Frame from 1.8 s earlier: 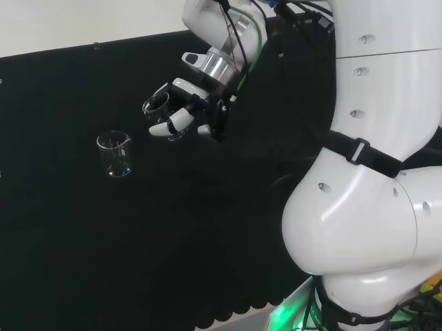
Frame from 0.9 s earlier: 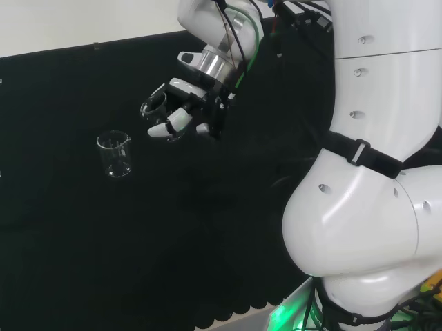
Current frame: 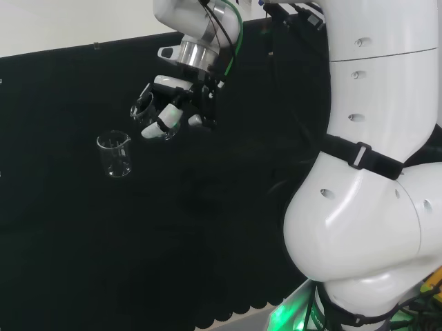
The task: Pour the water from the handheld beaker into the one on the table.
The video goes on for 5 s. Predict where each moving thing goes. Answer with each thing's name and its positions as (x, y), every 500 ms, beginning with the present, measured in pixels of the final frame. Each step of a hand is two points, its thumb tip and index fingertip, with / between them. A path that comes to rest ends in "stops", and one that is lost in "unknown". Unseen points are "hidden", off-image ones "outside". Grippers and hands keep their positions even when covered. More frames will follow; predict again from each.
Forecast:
clear glass beaker: (156, 119) (151, 120) (147, 122) (145, 122) (144, 121) (143, 119) (142, 119) (141, 118) stops
five-fingered robot hand: (143, 134)/(141, 108) (139, 137)/(136, 111) (136, 140)/(132, 113) (135, 142)/(129, 114) (135, 141)/(129, 113) (135, 141)/(128, 112) (135, 141)/(127, 112) (136, 140)/(126, 112) (135, 139)/(124, 110) (136, 139)/(124, 110) (138, 140)/(126, 112)

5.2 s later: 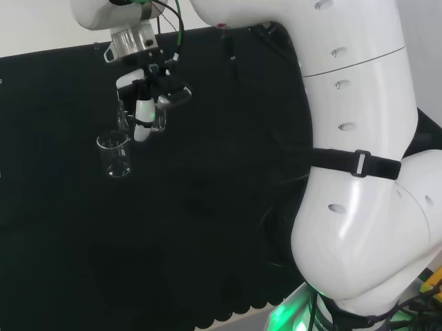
five-fingered robot hand: (139, 141)/(126, 112) (142, 142)/(128, 114) (144, 141)/(129, 113) (137, 142)/(121, 115) (134, 144)/(118, 118) (141, 147)/(124, 120) (142, 141)/(126, 114) (143, 141)/(126, 115) (139, 139)/(122, 112) (140, 141)/(124, 114) (136, 139)/(119, 113)

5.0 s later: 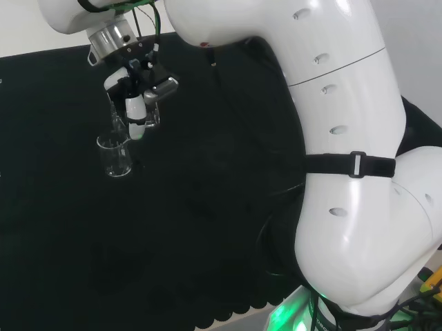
clear glass beaker: (135, 116) (128, 117) (128, 117) (128, 118) (128, 118) (128, 118) (128, 117) (129, 117) (129, 115) (129, 114) (131, 108)
five-fingered robot hand: (136, 139)/(119, 113) (128, 140)/(112, 115) (131, 141)/(113, 117) (131, 142)/(112, 118) (131, 142)/(112, 119) (131, 142)/(112, 119) (132, 141)/(113, 119) (133, 140)/(113, 118) (133, 139)/(113, 117) (133, 138)/(113, 116) (132, 133)/(115, 107)

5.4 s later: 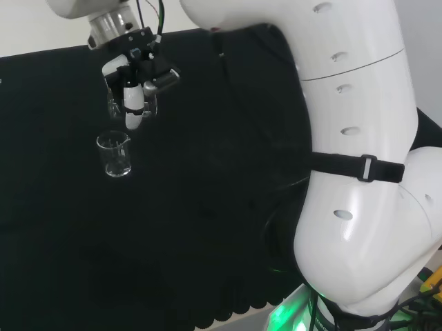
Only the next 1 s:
clear glass beaker: (132, 103) (141, 101) (150, 98)
five-fingered robot hand: (131, 128)/(116, 99) (137, 125)/(126, 95) (144, 121)/(135, 91)

